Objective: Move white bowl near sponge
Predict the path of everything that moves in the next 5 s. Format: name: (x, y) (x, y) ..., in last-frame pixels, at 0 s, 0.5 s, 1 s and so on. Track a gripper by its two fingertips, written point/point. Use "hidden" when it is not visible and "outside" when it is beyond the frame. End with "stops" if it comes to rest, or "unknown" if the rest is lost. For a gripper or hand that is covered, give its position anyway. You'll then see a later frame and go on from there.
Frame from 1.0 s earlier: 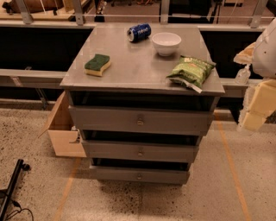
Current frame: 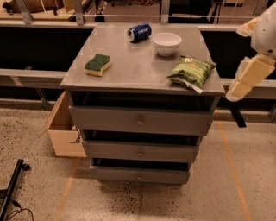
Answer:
robot gripper: (230, 98)/(238, 31) (208, 81)/(226, 23) (189, 70)/(211, 19) (187, 71)/(207, 22) (182, 72)/(198, 29) (176, 66)/(194, 28) (169, 58)/(189, 22) (158, 58)/(178, 27) (149, 57)/(165, 33) (148, 52)/(160, 36) (149, 51)/(157, 39)

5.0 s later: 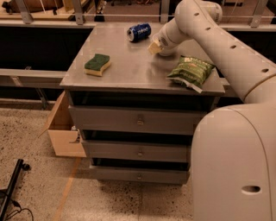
white bowl: (166, 44) (166, 43) (164, 43) (161, 44) (152, 44) (141, 44) (132, 46) (124, 49) (120, 55) stops
robot gripper: (149, 51)/(157, 39) (150, 50)/(157, 40) (152, 49)/(156, 43) (149, 48)/(152, 43) (144, 47)/(147, 42) (136, 46)/(140, 40) (130, 48)/(133, 41) (123, 52)/(126, 45) (119, 59)/(122, 51) (118, 63)/(120, 55) (118, 71)/(119, 54)

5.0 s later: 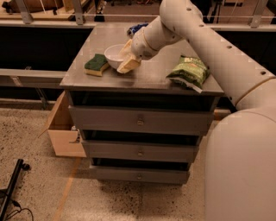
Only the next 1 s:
robot gripper: (118, 71)/(119, 54) (126, 72)/(129, 35) (140, 59)/(151, 13)

